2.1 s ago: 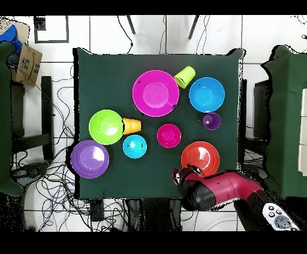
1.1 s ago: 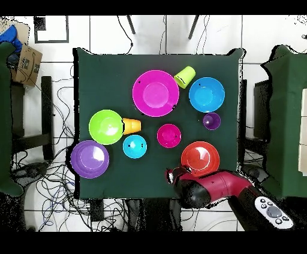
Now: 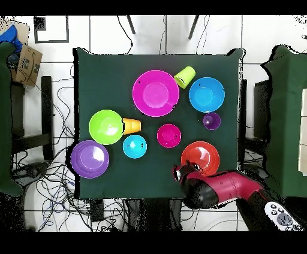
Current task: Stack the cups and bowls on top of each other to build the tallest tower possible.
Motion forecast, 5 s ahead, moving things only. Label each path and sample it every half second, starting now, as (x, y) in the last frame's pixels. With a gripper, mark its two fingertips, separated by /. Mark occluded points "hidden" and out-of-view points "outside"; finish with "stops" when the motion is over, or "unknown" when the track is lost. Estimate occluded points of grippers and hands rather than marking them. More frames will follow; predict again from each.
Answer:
gripper: (177, 163)/(186, 161) (181, 161)/(189, 158) (182, 157)/(191, 155) (181, 155)/(190, 152) (176, 156)/(185, 153) (172, 158)/(180, 155) (175, 157)/(183, 154) (186, 152)/(192, 150) (190, 150)/(190, 150) (188, 148)/(188, 148) (187, 148)/(191, 147)

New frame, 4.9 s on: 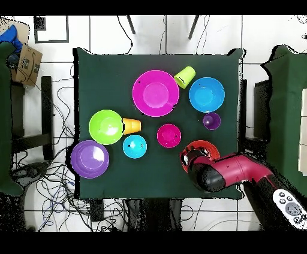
red bowl: (201, 159) (201, 159) (201, 159) (201, 159) (201, 159) (201, 159) (201, 159) (199, 164) (191, 169) stops
gripper: (188, 147)/(189, 147) (185, 149)/(194, 147) (185, 151)/(194, 148) (183, 159)/(191, 156) (182, 165)/(190, 162) (182, 169)/(190, 166) (181, 173)/(189, 169) (176, 176)/(183, 172) (173, 175)/(180, 171) (177, 172)/(177, 172) (178, 172)/(178, 172)

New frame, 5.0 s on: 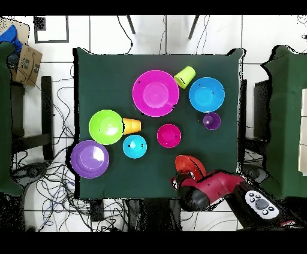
red bowl: (190, 169) (194, 168) (197, 165) (200, 161) stops
gripper: (178, 172)/(178, 172) (181, 172)/(181, 172) (185, 174)/(185, 174) (189, 178)/(189, 178) (191, 180)/(191, 180) (191, 180)/(191, 180) (191, 180)/(191, 180) (189, 180)/(192, 179) (186, 180)/(195, 178) (184, 182)/(192, 179) (179, 185)/(187, 182)

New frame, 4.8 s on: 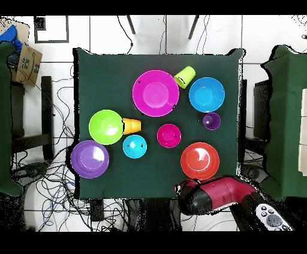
gripper: (180, 184)/(189, 181) (178, 185)/(186, 181) (179, 182)/(186, 177) (186, 182)/(193, 177) (189, 180)/(196, 175) (192, 179)/(199, 174) (190, 180)/(198, 175) (189, 181)/(196, 176) (189, 181)/(196, 176) (187, 181)/(194, 176) (186, 183)/(193, 178)

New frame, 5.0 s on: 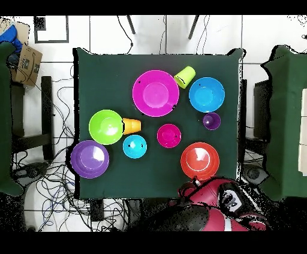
red bowl: (200, 161) (200, 161) (198, 163) (203, 164) (204, 164) (207, 161) (210, 159) (211, 162) (211, 164) (210, 165) (208, 165)
gripper: (186, 183)/(193, 178) (187, 182)/(194, 177) (188, 182)/(194, 178) (193, 179)/(193, 179) (193, 178)/(193, 178) (194, 175)/(194, 175) (196, 171)/(196, 171) (196, 171)/(196, 171) (196, 173)/(196, 173) (195, 174)/(195, 174) (192, 174)/(192, 174)

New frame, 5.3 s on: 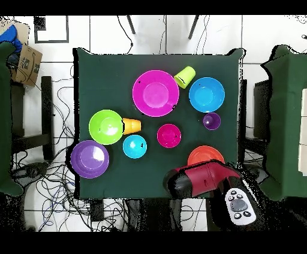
red bowl: (206, 164) (201, 161) (192, 156) (186, 158) (184, 160) (183, 159) (182, 159) (183, 159) (183, 159) (180, 147) (173, 136)
gripper: (190, 173)/(190, 173) (185, 169)/(185, 169) (176, 165)/(176, 165) (171, 164)/(171, 164) (168, 167)/(168, 167) (167, 166)/(167, 166) (165, 163)/(165, 163) (164, 162)/(164, 162) (162, 159)/(162, 159) (159, 146)/(159, 146) (151, 135)/(151, 135)

